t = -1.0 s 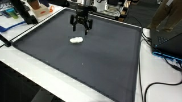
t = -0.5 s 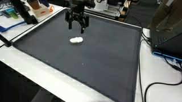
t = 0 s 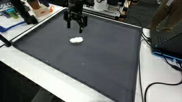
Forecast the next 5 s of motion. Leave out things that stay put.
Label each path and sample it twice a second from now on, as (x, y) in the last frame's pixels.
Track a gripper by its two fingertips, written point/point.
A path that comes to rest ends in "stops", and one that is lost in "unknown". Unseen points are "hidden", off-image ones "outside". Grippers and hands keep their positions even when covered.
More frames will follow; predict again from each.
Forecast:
gripper: (69, 28)/(81, 33) (67, 26)/(78, 31) (66, 24)/(77, 29) (65, 22)/(75, 28) (61, 22)/(72, 28) (61, 23)/(72, 30) (59, 25)/(68, 32) (59, 25)/(67, 31) (59, 23)/(66, 30) (58, 27)/(61, 34) (57, 29)/(60, 36)

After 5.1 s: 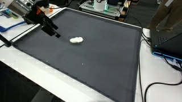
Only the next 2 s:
gripper: (57, 29)/(60, 36) (57, 30)/(58, 38) (61, 29)/(61, 38) stops

